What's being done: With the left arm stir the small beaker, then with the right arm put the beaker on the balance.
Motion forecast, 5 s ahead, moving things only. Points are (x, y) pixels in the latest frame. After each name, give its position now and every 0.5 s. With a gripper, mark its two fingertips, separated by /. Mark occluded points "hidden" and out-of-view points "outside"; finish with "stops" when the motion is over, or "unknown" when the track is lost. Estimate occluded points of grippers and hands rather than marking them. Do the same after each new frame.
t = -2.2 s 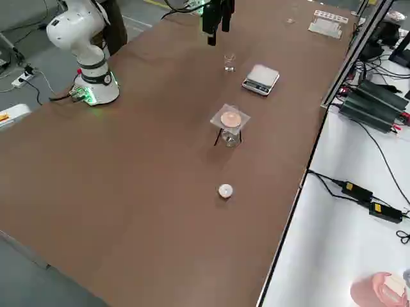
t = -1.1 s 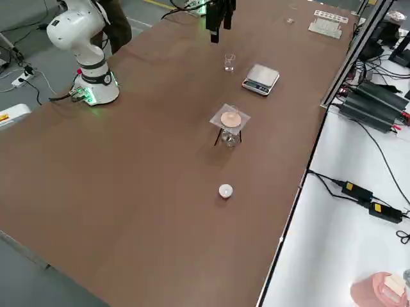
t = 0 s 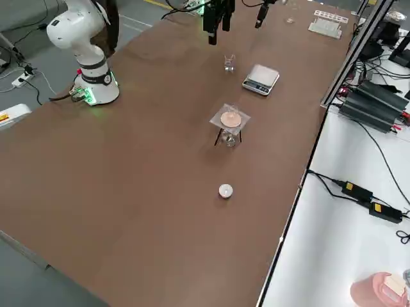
glass stirring rod: (254, 34) (242, 45) (236, 51) (235, 52) (233, 54) stops
right gripper: (256, 28)/(258, 27) (245, 40)/(247, 38) (239, 45)/(241, 44) (237, 46)/(239, 45) (234, 48)/(236, 47) stops

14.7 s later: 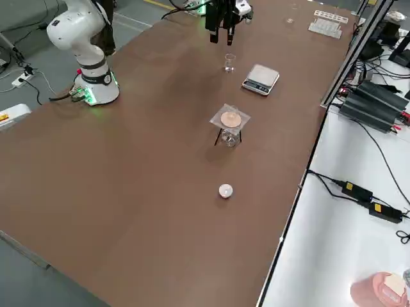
glass stirring rod: (229, 52) (230, 51) (232, 49) (230, 43) hidden hidden hidden hidden hidden hidden hidden
left gripper: (214, 42)/(227, 29) (214, 42)/(227, 29) (214, 42)/(227, 29) (215, 41)/(227, 28) (216, 39)/(227, 25) (217, 36)/(227, 22) (219, 33)/(228, 18) (223, 29)/(229, 11) (232, 31)/(239, 8) (245, 38)/(254, 8) (258, 44)/(269, 8)
right gripper: (229, 45)/(231, 44) (231, 44)/(233, 43) (232, 42)/(234, 41) (231, 36)/(233, 35) outside outside outside outside outside outside outside

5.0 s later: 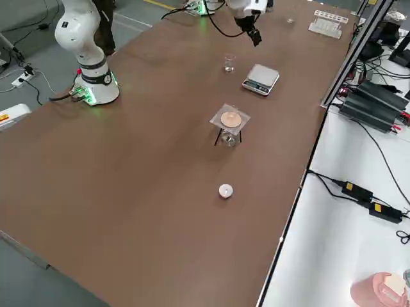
left gripper: (258, 44)/(269, 8) (252, 46)/(256, 15) (246, 49)/(244, 23) (241, 54)/(237, 31) (236, 59)/(230, 38) (232, 64)/(225, 46) (231, 68)/(224, 51) (230, 73)/(224, 57) (231, 73)/(224, 58) (231, 72)/(224, 57) (232, 70)/(225, 56)

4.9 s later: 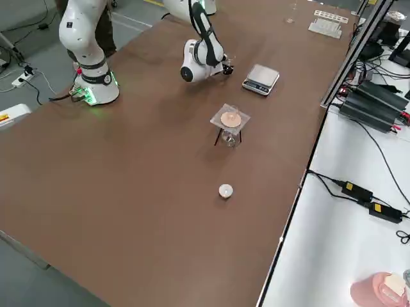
small glass beaker: (229, 63) (229, 63) (230, 62) (230, 62) (232, 61) (241, 56) (251, 51) (257, 54) (262, 61) (263, 64) (264, 67)
left gripper: (232, 71)/(225, 56) (234, 68)/(227, 55) (235, 68)/(228, 56) (235, 67)/(229, 57) (237, 65)/(231, 57) (245, 61)/(240, 53) (254, 56)/(248, 48) (260, 59)/(254, 51) (265, 66)/(259, 58) (266, 69)/(260, 61) (267, 72)/(261, 65)

